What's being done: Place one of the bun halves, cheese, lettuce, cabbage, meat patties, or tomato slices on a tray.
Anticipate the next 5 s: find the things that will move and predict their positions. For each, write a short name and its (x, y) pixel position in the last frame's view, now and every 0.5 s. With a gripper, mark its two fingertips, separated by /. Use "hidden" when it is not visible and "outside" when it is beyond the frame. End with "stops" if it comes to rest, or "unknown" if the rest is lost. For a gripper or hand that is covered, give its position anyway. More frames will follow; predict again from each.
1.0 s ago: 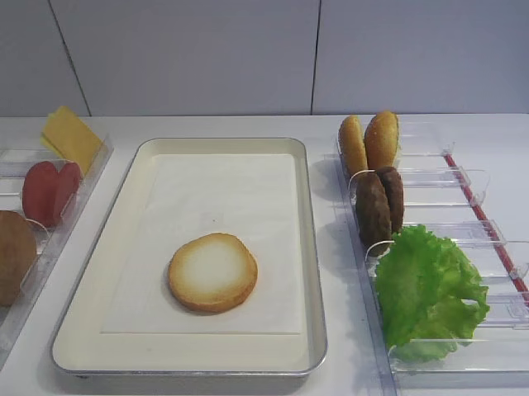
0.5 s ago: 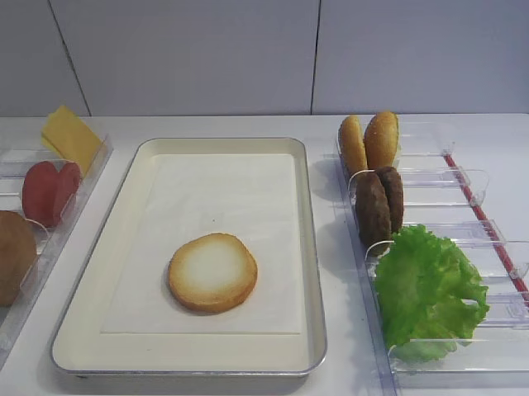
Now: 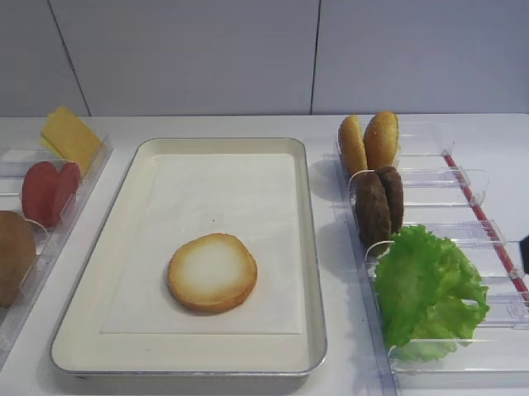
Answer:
green lettuce leaf: (411, 285) (410, 284) (400, 253) (389, 222) (321, 207) (210, 247) (178, 262) (190, 265) (201, 268) (205, 269) (210, 270)
robot's right gripper: outside (427, 268)/(489, 284) (379, 271)/(432, 283) (408, 242)/(411, 242) (304, 183)/(307, 184) (174, 232)/(177, 232) (217, 245)/(219, 245) (234, 240)/(236, 240) (229, 240)/(231, 240) (237, 254)/(240, 253) (230, 243)/(256, 239)

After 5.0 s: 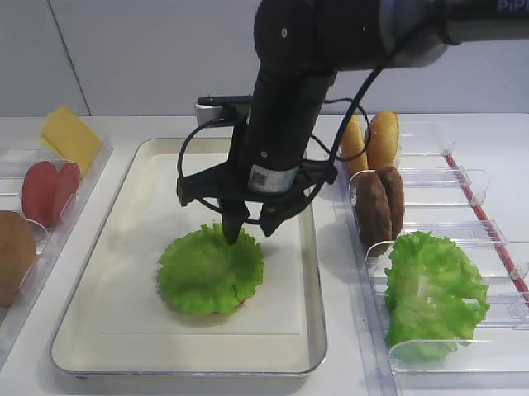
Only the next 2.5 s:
robot's right gripper: (232, 238)/(261, 233) (248, 142)/(291, 130) (339, 51)/(389, 36) outside outside outside

